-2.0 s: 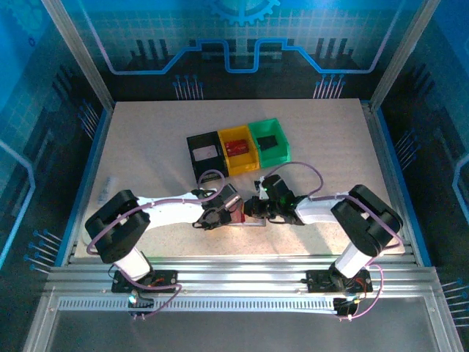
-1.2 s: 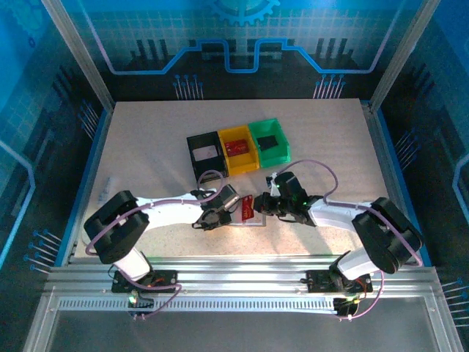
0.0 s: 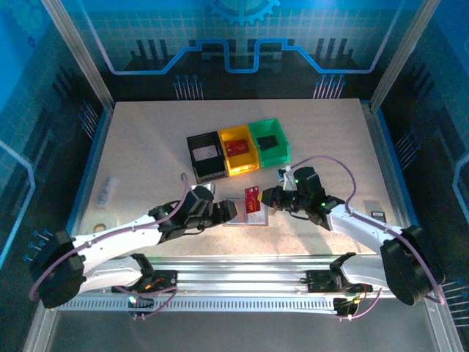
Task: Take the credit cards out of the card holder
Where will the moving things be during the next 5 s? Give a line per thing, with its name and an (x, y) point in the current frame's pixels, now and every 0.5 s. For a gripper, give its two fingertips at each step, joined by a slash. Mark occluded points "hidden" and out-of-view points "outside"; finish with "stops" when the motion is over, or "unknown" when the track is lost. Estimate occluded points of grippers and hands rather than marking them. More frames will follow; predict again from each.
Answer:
red credit card: (253, 199) (247, 197) (241, 199) (239, 202) (236, 204) (227, 202) (218, 200) (213, 199) stops
robot's left gripper: (220, 215)/(235, 210) (229, 212)/(240, 208) (235, 208)/(242, 205) (236, 208)/(240, 206) (233, 210)/(236, 209) (234, 209)/(234, 209) (222, 204)/(222, 204) (212, 204)/(212, 204) (214, 203)/(214, 203) stops
robot's right gripper: (259, 197)/(259, 197) (255, 195)/(255, 195) (249, 197)/(249, 197) (246, 199)/(246, 199) (244, 201)/(244, 201) (244, 204)/(244, 204) (251, 193)/(255, 194) (246, 202)/(251, 203) (225, 212)/(229, 214) (220, 207)/(223, 208) (217, 205)/(219, 206)

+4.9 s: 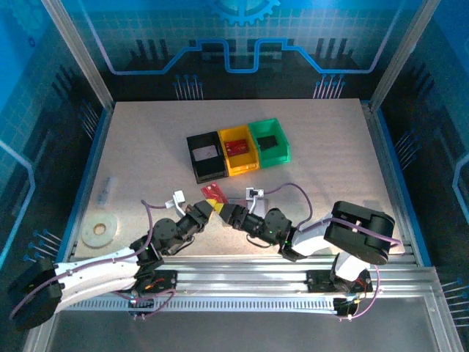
red credit card: (215, 197) (215, 195) (215, 194) (222, 183) (236, 164) (252, 159) (245, 152) (239, 146) stops
robot's left gripper: (215, 201)/(215, 201) (215, 201)/(215, 201) (215, 200)/(215, 200) (215, 202)/(216, 198) (208, 206)/(214, 199) (196, 197)/(213, 185) (179, 185)/(201, 174) (174, 188)/(198, 179) stops
robot's right gripper: (217, 205)/(219, 206) (218, 203)/(219, 203) (219, 200)/(220, 200) (220, 197)/(220, 197) (241, 171)/(241, 171) (259, 163)/(259, 163) (251, 151)/(251, 151) (243, 147)/(243, 147) (241, 146)/(241, 146) (238, 150)/(238, 150) (237, 151)/(237, 151)

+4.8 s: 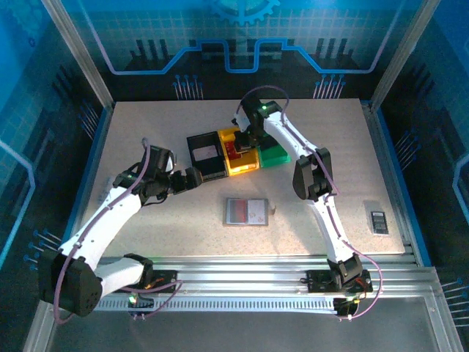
robot's left gripper: (174, 188)/(198, 180) (174, 188)/(198, 180) (174, 188)/(198, 180) (174, 188)/(198, 180) (174, 188)/(198, 180) (177, 190)/(200, 182) (186, 202)/(210, 194) (196, 213)/(219, 205) (200, 219)/(224, 212) (204, 224)/(226, 218) (209, 221)/(230, 216)
robot's right gripper: (237, 152)/(237, 152) (237, 150)/(240, 150) (236, 146)/(241, 145) (236, 142)/(244, 141) (234, 132)/(245, 130) (232, 132)/(257, 127) (248, 174)/(273, 169) (248, 204)/(261, 202) (241, 207)/(248, 206) (244, 212)/(249, 212) (250, 208)/(255, 209)

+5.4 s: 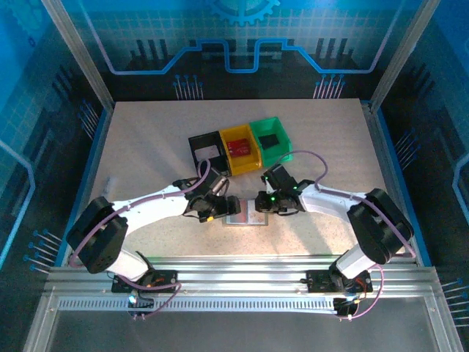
robot's left gripper: (215, 216)/(236, 211) (225, 212)/(245, 208) (232, 215)/(251, 211) (240, 215)/(255, 212) (246, 215)/(255, 213) (247, 214)/(255, 212) (246, 213)/(253, 211) stops
robot's right gripper: (258, 206)/(260, 207) (266, 207)/(267, 207) stops

